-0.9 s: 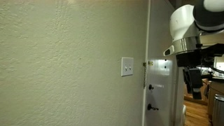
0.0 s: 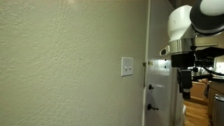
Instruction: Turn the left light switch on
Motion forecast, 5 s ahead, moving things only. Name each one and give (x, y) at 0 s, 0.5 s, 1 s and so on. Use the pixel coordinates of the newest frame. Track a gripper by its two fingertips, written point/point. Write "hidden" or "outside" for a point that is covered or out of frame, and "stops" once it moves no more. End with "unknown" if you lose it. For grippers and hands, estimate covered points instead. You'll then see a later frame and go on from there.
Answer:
black robot gripper: (187, 98)/(182, 93) (169, 94)/(170, 90) (152, 90)/(159, 87) (149, 90)/(157, 86) (138, 84)/(147, 82) (131, 77)/(140, 75) (127, 72)/(134, 71) (125, 70)/(129, 70) (126, 69)/(128, 69) (129, 64)/(131, 64) (133, 58)/(134, 58)

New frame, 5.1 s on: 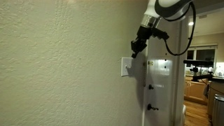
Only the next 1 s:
black robot gripper: (133, 57)/(135, 58) (137, 73)/(139, 73) (141, 90)/(143, 89)

